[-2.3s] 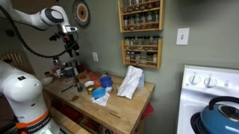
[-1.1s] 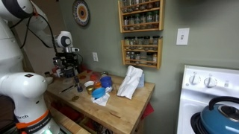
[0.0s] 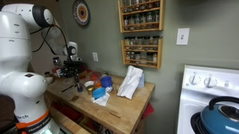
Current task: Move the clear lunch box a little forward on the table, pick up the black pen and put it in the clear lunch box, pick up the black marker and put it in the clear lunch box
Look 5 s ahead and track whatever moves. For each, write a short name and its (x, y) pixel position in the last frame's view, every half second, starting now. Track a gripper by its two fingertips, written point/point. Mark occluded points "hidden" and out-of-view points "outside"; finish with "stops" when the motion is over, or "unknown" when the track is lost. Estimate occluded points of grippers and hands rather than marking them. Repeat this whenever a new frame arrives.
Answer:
clear lunch box: (68, 81) (68, 81) (68, 81) (68, 81) (70, 79) (72, 76) (74, 78) (76, 79) stops
gripper: (77, 77)/(67, 77) (77, 77)/(67, 77) (77, 79)/(68, 79) (76, 80)/(71, 81) (75, 80)/(74, 80) (78, 76)/(77, 76) (80, 78)/(79, 77) (81, 78)/(80, 78) (82, 75)/(77, 75) (71, 75)/(62, 75) (66, 82)/(57, 81)

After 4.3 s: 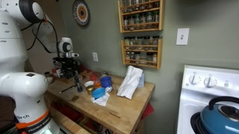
black pen: (66, 89) (66, 89) (66, 89) (66, 89) (66, 89) (66, 89) (64, 86) (64, 81) (68, 77) (74, 76) (75, 77)
gripper: (75, 74)/(67, 73) (67, 80)/(58, 79) (67, 85)/(58, 84) (68, 87)/(60, 86) (68, 89)/(63, 89) (67, 89)/(65, 89) (65, 88)/(64, 88) (64, 80)/(63, 80) (72, 75)/(70, 75) (76, 77)/(75, 77) (76, 77)/(75, 77)

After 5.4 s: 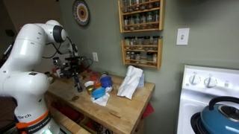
black marker: (72, 89) (72, 89) (72, 89) (72, 89) (72, 89) (72, 89) (72, 89) (71, 89) (71, 86) (71, 81) (71, 77)
gripper: (77, 77)/(76, 77) (79, 73)/(73, 75) (75, 74)/(66, 75) (70, 80)/(62, 80) (70, 84)/(63, 84) (72, 87)/(65, 86) (71, 89)/(67, 89) (70, 90)/(68, 90) (65, 87)/(64, 87) (64, 79)/(62, 79) (68, 74)/(67, 74)

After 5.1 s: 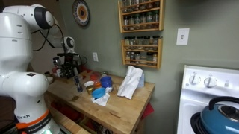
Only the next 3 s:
black marker: (71, 76) (72, 76) (74, 76) (76, 76) (76, 77) stops
gripper: (69, 74)/(68, 74) (72, 76)/(71, 76) (74, 76)/(73, 76) (74, 76)/(73, 76) (75, 77)/(73, 77) (76, 77)/(73, 77) (78, 75)/(71, 75)

